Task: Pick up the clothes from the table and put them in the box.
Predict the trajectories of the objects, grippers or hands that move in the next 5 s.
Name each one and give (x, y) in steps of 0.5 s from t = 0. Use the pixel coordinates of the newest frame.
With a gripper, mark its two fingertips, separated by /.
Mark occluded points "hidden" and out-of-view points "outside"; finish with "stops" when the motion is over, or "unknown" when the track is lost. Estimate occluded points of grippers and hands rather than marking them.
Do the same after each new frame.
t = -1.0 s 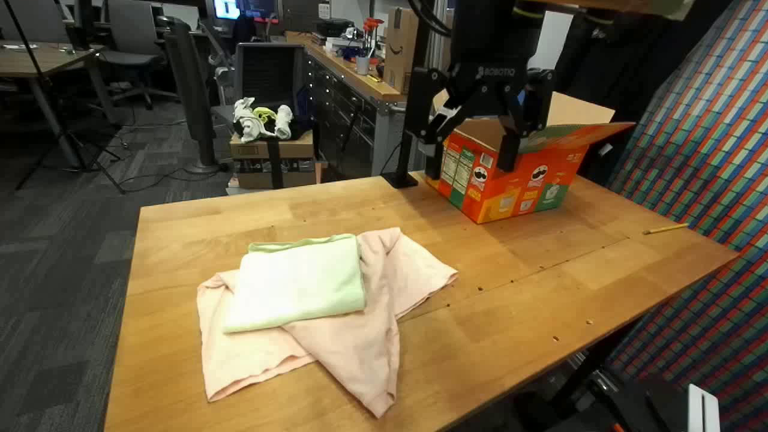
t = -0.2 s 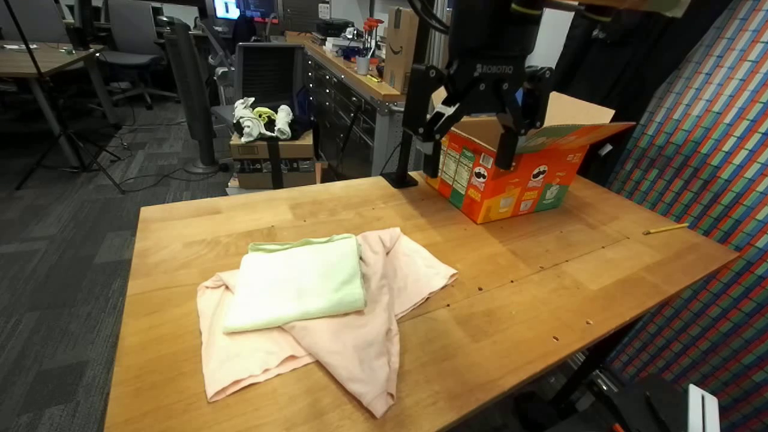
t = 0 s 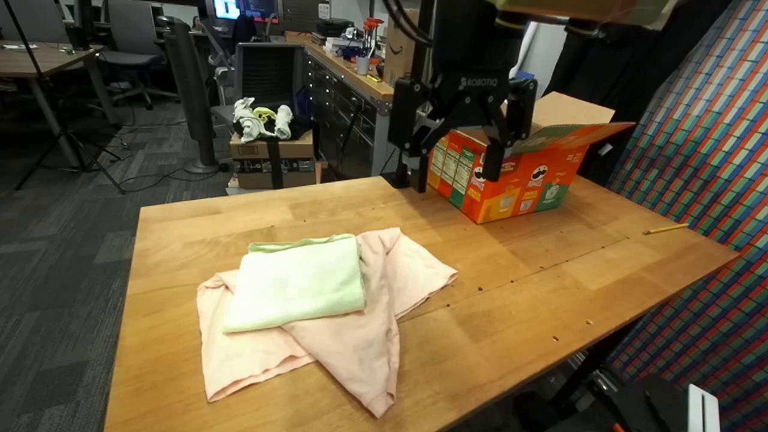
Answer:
light green folded cloth: (299, 283) (299, 283) (299, 283) (299, 283) (299, 283) (299, 283) (299, 283) (300, 282) (303, 280) (304, 280) (297, 253)
gripper: (489, 177)/(423, 188) (362, 232)/(279, 240) (295, 232)/(212, 246) (284, 217)/(217, 246) (312, 236)/(265, 263) (336, 253)/(298, 277) (339, 253)/(303, 276) (343, 270)/(309, 294) (340, 277)/(318, 292) (333, 284)/(326, 289) (324, 259)/(317, 262)

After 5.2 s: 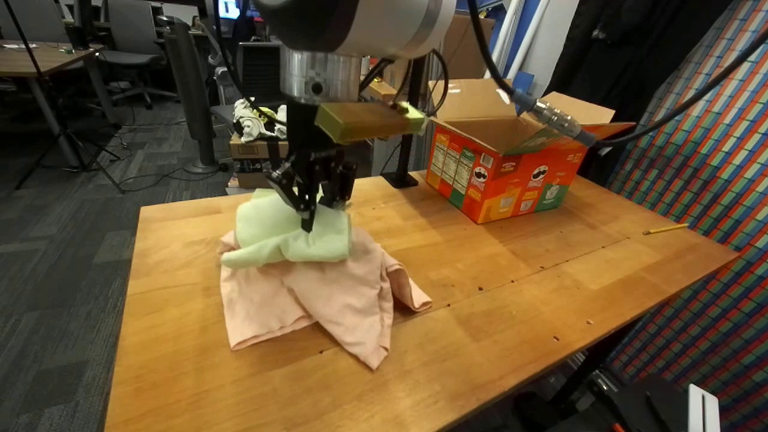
light green folded cloth: (292, 232) (291, 157) (314, 101) (332, 38) (356, 0) (407, 0) (451, 1) (495, 7) (502, 35) (501, 69) hidden
pink cloth: (318, 286) (327, 220) (344, 163) (357, 102) (377, 59) (424, 49) (463, 50) (505, 62) (508, 86) (502, 113) (502, 137)
gripper: (317, 227)/(310, 230) (318, 149)/(310, 151) (345, 103)/(337, 104) (356, 26)/(348, 25) outside outside outside outside (540, 24)/(533, 23) (524, 65)/(515, 64) (527, 71)/(508, 68)

